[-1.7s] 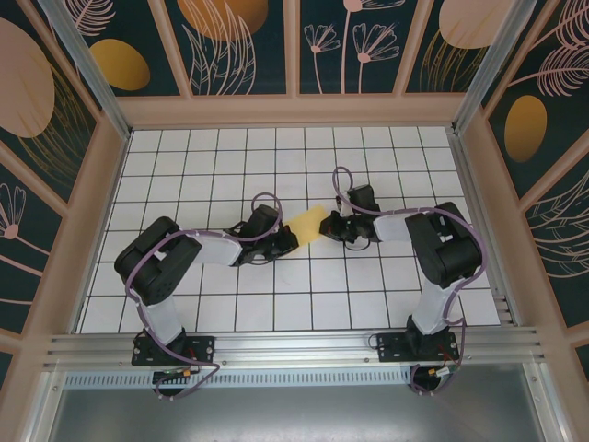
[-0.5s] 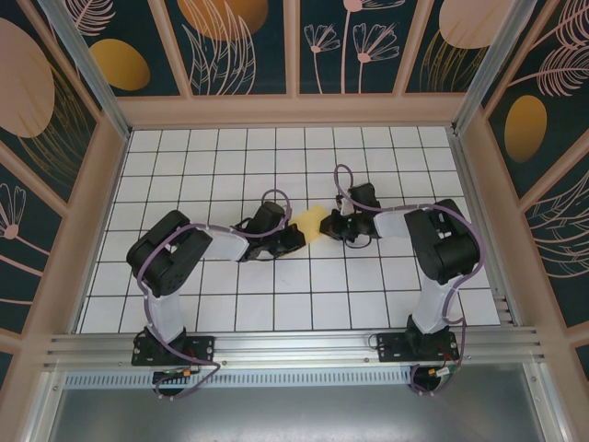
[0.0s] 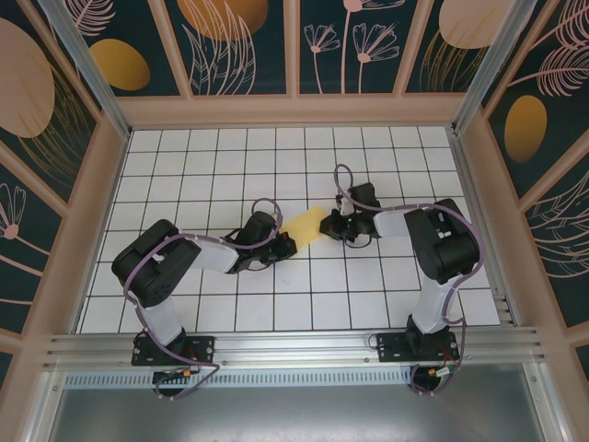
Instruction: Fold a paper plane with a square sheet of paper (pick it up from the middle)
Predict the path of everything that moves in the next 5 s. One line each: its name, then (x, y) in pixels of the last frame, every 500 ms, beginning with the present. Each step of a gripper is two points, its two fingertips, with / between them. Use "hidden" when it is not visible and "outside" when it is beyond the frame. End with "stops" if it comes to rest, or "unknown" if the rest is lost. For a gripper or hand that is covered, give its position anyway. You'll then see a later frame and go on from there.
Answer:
robot's left gripper: (294, 250)/(295, 250) (286, 255)/(286, 254) (273, 236)/(277, 235) (227, 224)/(248, 211) (216, 229)/(241, 213) (221, 231)/(247, 216) (236, 226)/(260, 214) (252, 232)/(270, 222) (267, 244)/(280, 237) (270, 247)/(285, 240) (272, 250)/(287, 242)
robot's right gripper: (319, 232)/(320, 232) (320, 232)/(320, 232) (314, 225)/(314, 225) (285, 220)/(289, 221) (272, 237)/(274, 237) (298, 227)/(311, 227) (304, 221)/(319, 224) (295, 214)/(307, 216) (293, 213)/(302, 215) (296, 218)/(304, 220) (297, 217)/(305, 220)

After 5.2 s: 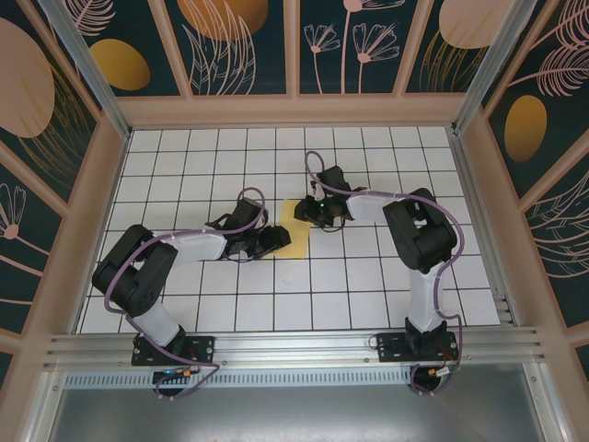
robot's left gripper: (273, 249)/(288, 242) (279, 241)/(294, 234) (279, 232)/(295, 227) (280, 242)/(292, 238) (286, 238)/(296, 234) (289, 236)/(297, 233) (290, 237)/(299, 233) (293, 235)/(296, 234) (295, 234)/(298, 233) (300, 233)/(304, 231) (303, 232)/(306, 231)
robot's right gripper: (298, 217)/(305, 220) (298, 217)/(305, 220) (298, 217)/(305, 220) (298, 217)/(305, 220) (298, 217)/(305, 220) (306, 219)/(312, 222) (306, 227)/(314, 230) (302, 232)/(308, 235) (303, 232)/(304, 232) (309, 233)/(309, 233) (311, 233)/(312, 233)

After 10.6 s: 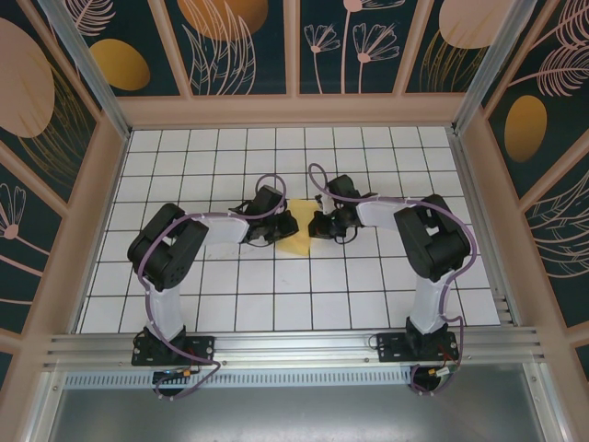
robot's left gripper: (292, 230)/(295, 228) (284, 225)/(287, 223) (288, 213)/(291, 211) (293, 231)/(294, 231) stops
robot's right gripper: (311, 235)/(311, 235) (311, 235)/(311, 235) (311, 235)/(311, 235) (310, 234)/(310, 234) (305, 231)/(309, 232) (300, 246)/(301, 247) (302, 251)/(303, 251) (303, 253)/(304, 253) (298, 242)/(299, 242) (302, 248)/(303, 248) (309, 254)/(310, 254)

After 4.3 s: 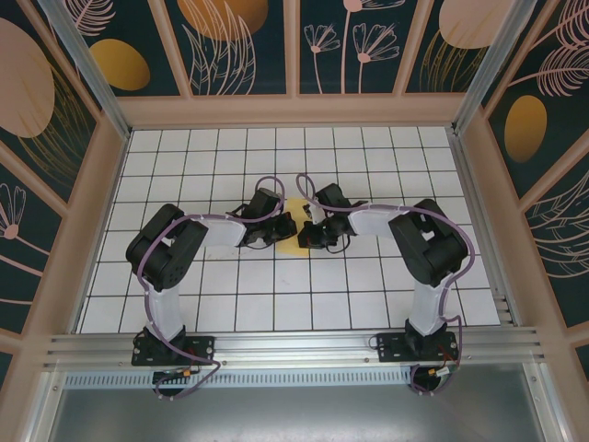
robot's right gripper: (300, 245)/(300, 245) (308, 256)/(308, 256) (303, 240)/(303, 240) (304, 246)/(305, 246) (305, 252)/(305, 252) stops

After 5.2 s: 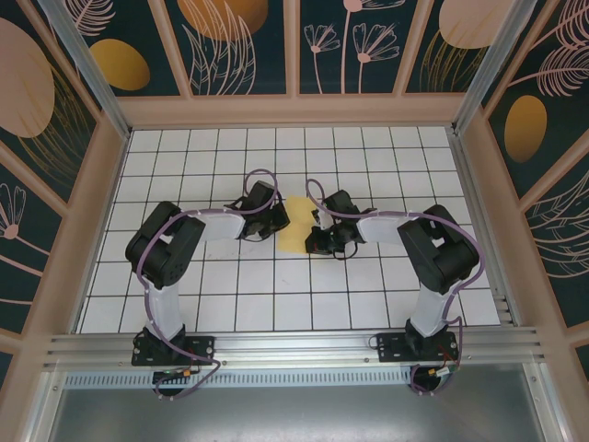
folded yellow paper: (297, 225) (298, 224) (298, 224) (298, 224) (299, 224) (300, 224) (300, 223) (291, 211) (269, 181) (235, 188) (244, 202)
robot's left gripper: (283, 221)/(284, 220) (263, 203)/(265, 202) (250, 221)/(263, 214) (266, 223)/(277, 216) (280, 228)/(289, 220) (290, 223)/(298, 217) (291, 222)/(296, 219) (291, 217)/(292, 217) (268, 175)/(269, 175) (242, 178)/(243, 178) (254, 196)/(254, 196)
robot's right gripper: (309, 251)/(309, 251) (310, 236)/(316, 237) (313, 216)/(321, 219) (311, 224)/(315, 225) (315, 227)/(315, 227) (316, 227)/(316, 227) (314, 225)/(317, 227) (322, 202)/(335, 208) (339, 196)/(357, 205) (343, 196)/(366, 206) (360, 193)/(382, 207)

